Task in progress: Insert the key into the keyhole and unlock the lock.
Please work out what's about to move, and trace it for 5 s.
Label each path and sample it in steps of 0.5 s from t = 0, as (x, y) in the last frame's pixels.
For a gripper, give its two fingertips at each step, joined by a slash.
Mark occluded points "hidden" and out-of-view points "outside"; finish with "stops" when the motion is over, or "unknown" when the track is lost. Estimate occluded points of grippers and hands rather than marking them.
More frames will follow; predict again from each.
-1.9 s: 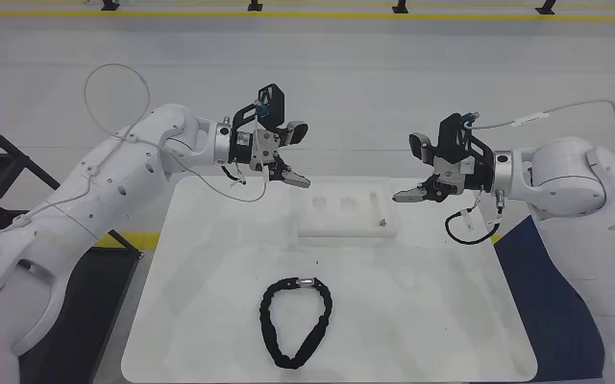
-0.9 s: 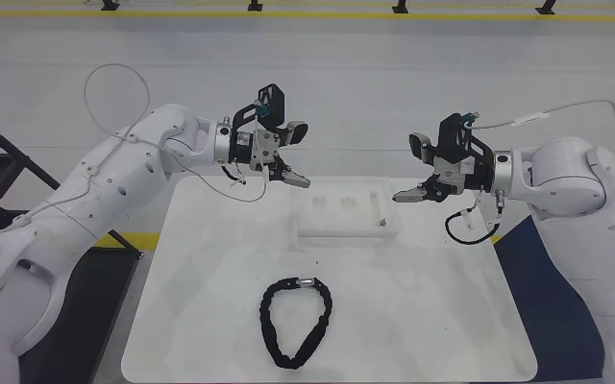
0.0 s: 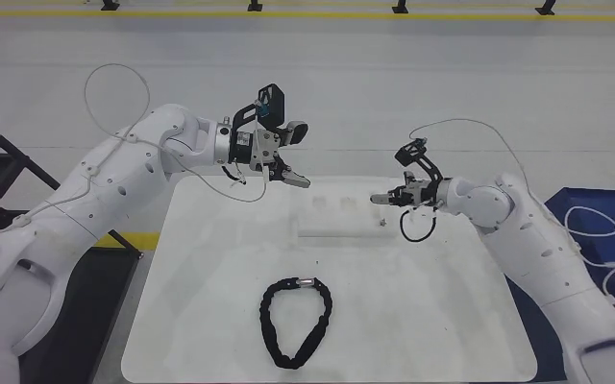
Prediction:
small silver key: (381, 223) (381, 223) (381, 223) (381, 223) (381, 223) (380, 222) (377, 219) (376, 211) (380, 202) (383, 192) (385, 186)
robot's right gripper: (370, 201)/(401, 181) (360, 210)/(394, 205) (359, 212)/(393, 208) (356, 218)/(396, 212) (358, 221)/(393, 218) (377, 224)/(381, 224) (380, 218)/(381, 218) (373, 212)/(374, 212) (371, 202)/(371, 202) (386, 183)/(386, 183) (388, 184)/(388, 184)

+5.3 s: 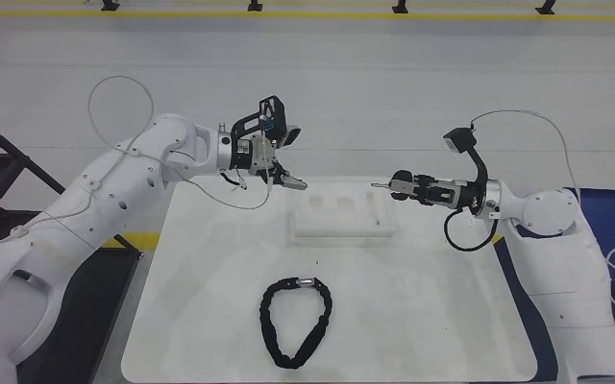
small silver key: (385, 186) (385, 186) (385, 186) (385, 186) (385, 186) (385, 186) (385, 186) (383, 191) (377, 201) (370, 212) (370, 217)
black chain lock: (296, 321) (296, 321) (296, 321) (296, 321) (296, 321) (296, 321) (296, 321) (297, 313) (300, 295) (303, 276) (307, 268)
robot's left gripper: (298, 132)/(306, 190) (279, 188)/(286, 240) (297, 232)/(291, 289) (304, 247)/(294, 302) (304, 247)/(295, 302) (299, 259)/(294, 313) (303, 261)/(300, 314) (305, 274)/(305, 290) (310, 272)/(310, 274) (313, 245)/(313, 247) (323, 234)/(322, 237)
robot's right gripper: (388, 184)/(388, 184) (388, 184)/(388, 184) (388, 184)/(388, 184) (388, 184)/(388, 184) (388, 184)/(388, 184) (388, 184)/(388, 184) (388, 184)/(388, 184) (388, 184)/(388, 184) (388, 184)/(388, 184) (373, 205)/(373, 204) (372, 223)/(372, 222)

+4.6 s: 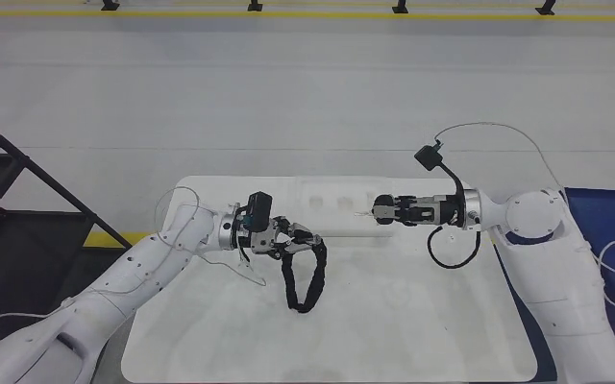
small silver key: (369, 214) (370, 218) (370, 222) (370, 228) (366, 234) (361, 234) (357, 234) (356, 236) (357, 242) stops
black chain lock: (304, 273) (308, 266) (313, 260) (319, 252) (324, 249) (324, 255) (325, 253) (324, 253) (322, 258) stops
robot's left gripper: (314, 240)/(314, 242) (324, 231)/(323, 233) (324, 227)/(323, 230) (333, 228)/(333, 231) (339, 229)/(339, 232) (336, 231)/(337, 234) (337, 231)/(337, 233) (337, 231)/(337, 234) (332, 234)/(332, 236) (335, 240)/(334, 242) (335, 238)/(335, 241)
robot's right gripper: (370, 211)/(370, 211) (371, 223)/(371, 222) (371, 223)/(371, 222) (373, 227)/(374, 227) (367, 231)/(368, 230) (360, 234)/(360, 233) (357, 233)/(357, 233) (355, 232)/(355, 232) (357, 247)/(357, 247) stops

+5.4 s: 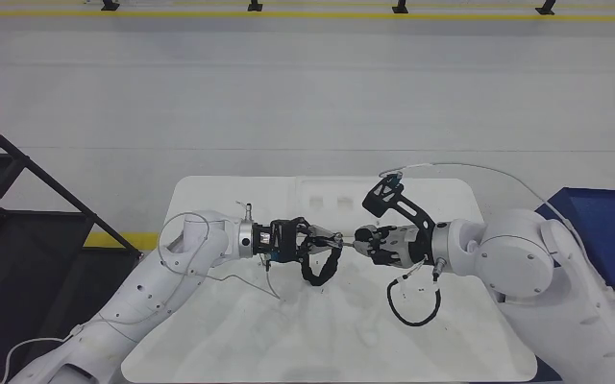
small silver key: (353, 245) (350, 244) (348, 244) (342, 238) (342, 223) (344, 225) (344, 238) (342, 240) (341, 239) (341, 238) (343, 245)
black chain lock: (321, 259) (322, 260) (323, 260) (318, 258) (316, 254) (316, 260) (311, 273) (311, 273) (310, 272) (312, 273) (317, 279)
robot's left gripper: (335, 238)/(335, 241) (336, 238)/(336, 241) (339, 241)/(339, 244) (332, 237)/(332, 240) (324, 227)/(324, 229) (329, 231)/(329, 233) (326, 246)/(325, 248) stops
robot's right gripper: (352, 245)/(353, 244) (351, 244)/(352, 243) (346, 244)/(347, 244) (332, 252)/(358, 218) (345, 287)/(353, 212) (348, 288)/(353, 211) (350, 293)/(342, 213) (338, 265)/(333, 231) (334, 248)/(334, 239) (334, 234)/(334, 233) (339, 242)/(346, 213)

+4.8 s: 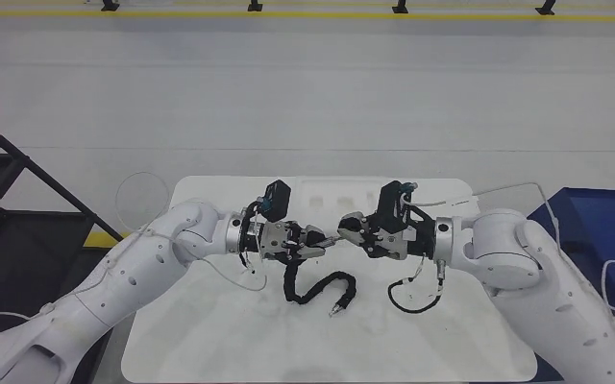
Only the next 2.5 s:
small silver key: (343, 237) (342, 258) (341, 278) (343, 286) (345, 290) (348, 294)
black chain lock: (316, 276) (318, 283) (321, 291) stops
robot's left gripper: (327, 246)/(327, 248) (314, 254)/(314, 256) (322, 281)/(322, 282) (328, 264)/(329, 297) (319, 204)/(321, 254) (306, 147)/(308, 204)
robot's right gripper: (337, 230)/(337, 229) (352, 260)/(368, 200) (362, 260)/(380, 199) (363, 266)/(376, 205) (369, 258)/(379, 198) (372, 224)/(376, 166)

